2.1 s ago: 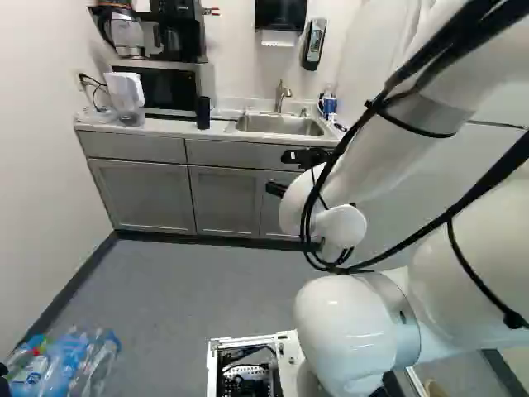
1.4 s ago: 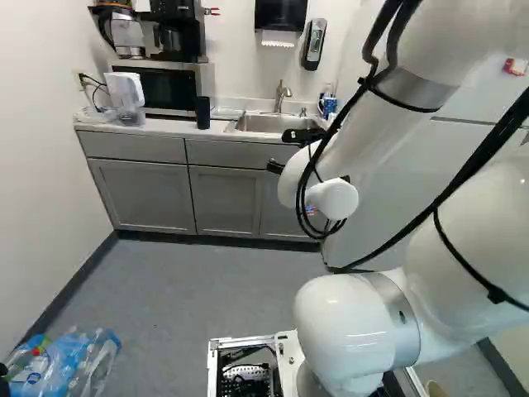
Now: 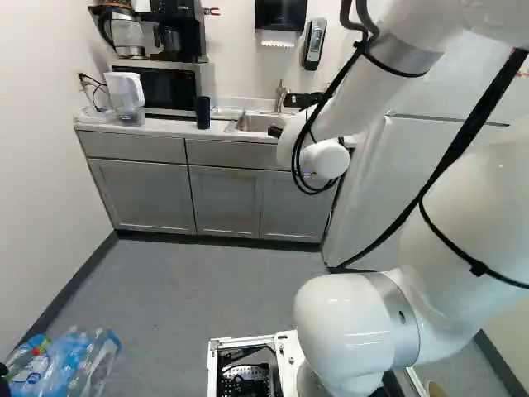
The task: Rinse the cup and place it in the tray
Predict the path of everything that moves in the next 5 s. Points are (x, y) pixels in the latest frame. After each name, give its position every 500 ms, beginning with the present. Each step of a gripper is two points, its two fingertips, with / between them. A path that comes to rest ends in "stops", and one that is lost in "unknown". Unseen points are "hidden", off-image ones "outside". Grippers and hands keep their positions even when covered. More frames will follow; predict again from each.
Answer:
black two-finger gripper: (272, 128)/(318, 135) (272, 123)/(318, 129) (272, 121)/(318, 126) (272, 119)/(318, 123) (272, 116)/(318, 120) (272, 106)/(319, 110) (273, 97)/(319, 100) (274, 85)/(320, 88) (274, 79)/(320, 82) stops

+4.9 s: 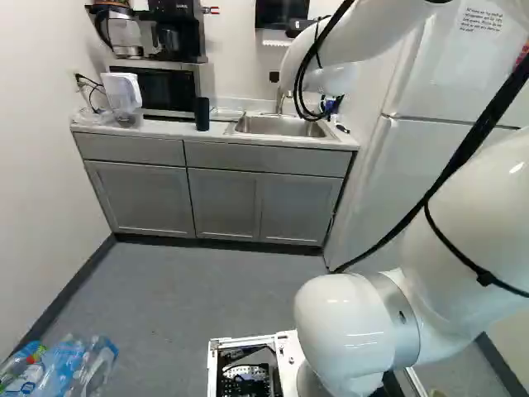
dark blue cup: (202, 114) (194, 116) (199, 118) (203, 120) (215, 122) (223, 125) (222, 128) (217, 132) stops
metal faucet handle: hidden (278, 87) hidden hidden hidden hidden hidden (340, 95) stops

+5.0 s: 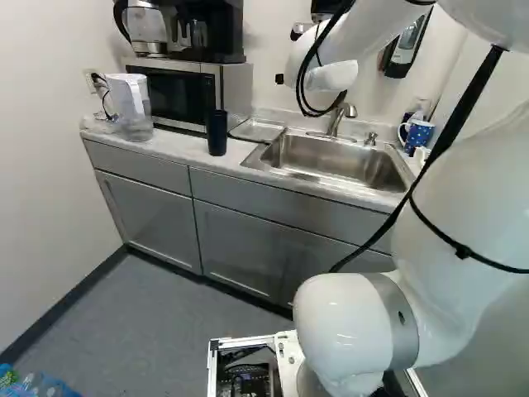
black two-finger gripper: (279, 82)/(323, 85) (287, 88)/(328, 91) (294, 93)/(334, 97) (300, 98)/(339, 101) (305, 98)/(343, 102) (309, 98)/(346, 102) (310, 97)/(346, 100) (310, 93)/(346, 97) (309, 91)/(345, 94) (305, 90)/(342, 94) (299, 94)/(337, 97)

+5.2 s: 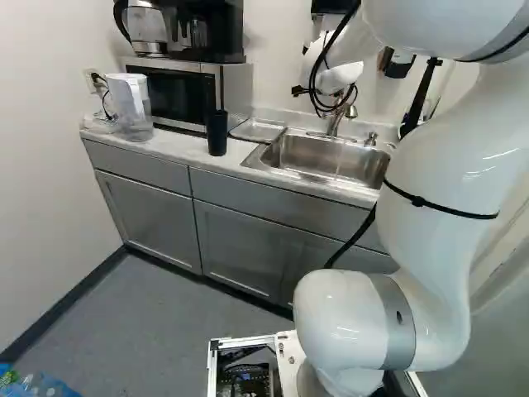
black two-finger gripper: (295, 96)/(335, 99) (293, 109)/(333, 112) (292, 121)/(330, 124) (292, 131)/(330, 134) (296, 136)/(335, 139) (303, 138)/(343, 141) (310, 139)/(349, 143) (316, 140)/(355, 144) (305, 139)/(345, 143) (291, 138)/(332, 142) (279, 138)/(319, 141)

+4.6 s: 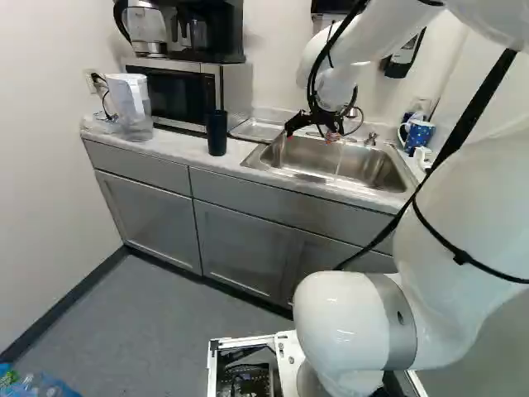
black two-finger gripper: (288, 138)/(329, 141) (276, 138)/(317, 140) (264, 139)/(304, 139) (250, 140)/(291, 139) (235, 142)/(278, 140) (222, 144)/(265, 140) (215, 142)/(257, 137) (209, 141)/(249, 136) (206, 142)/(247, 141) (204, 142)/(245, 143) (201, 140)/(242, 141)

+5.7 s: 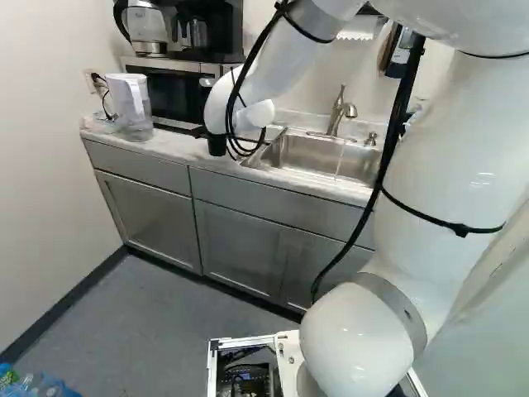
dark blue cup: (217, 133) (217, 133) (217, 133) (216, 133) (216, 131) (222, 122) (235, 113) (246, 110) (259, 109) (271, 110) (281, 110)
black two-finger gripper: (198, 137)/(239, 138) (196, 136)/(238, 137) (195, 135)/(236, 136) (199, 134)/(232, 135) (207, 131)/(227, 132) (212, 122)/(232, 123) (225, 113)/(244, 114) (237, 110)/(256, 111) (250, 108)/(269, 110) (262, 109)/(281, 111) (271, 109)/(291, 111)

